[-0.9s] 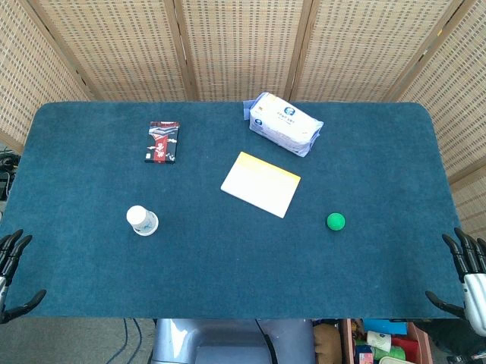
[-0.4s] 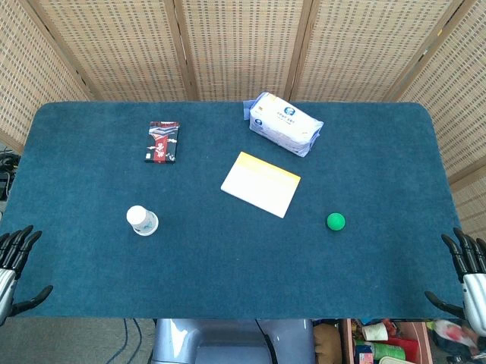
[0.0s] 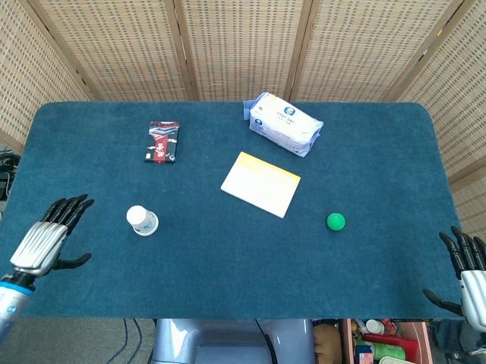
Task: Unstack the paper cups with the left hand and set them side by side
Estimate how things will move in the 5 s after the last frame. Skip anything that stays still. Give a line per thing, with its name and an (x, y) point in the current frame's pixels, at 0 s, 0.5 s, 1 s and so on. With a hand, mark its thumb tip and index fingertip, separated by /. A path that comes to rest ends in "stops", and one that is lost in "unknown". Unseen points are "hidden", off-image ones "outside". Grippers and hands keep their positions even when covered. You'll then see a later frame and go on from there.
white paper cup: (142, 220) (142, 220) (142, 220) (142, 220) (142, 220) (142, 220) (141, 218) (138, 209) (157, 212) (165, 221) (169, 223)
left robot hand: (90, 255)/(93, 200) (121, 237)/(129, 198) (130, 233)/(138, 201) (134, 231)/(140, 201) (135, 229)/(141, 203) (135, 227)/(139, 204) (134, 225)/(138, 203) (129, 218)/(133, 194) (146, 220)/(150, 196) (157, 227)/(160, 205) (157, 226)/(163, 184)

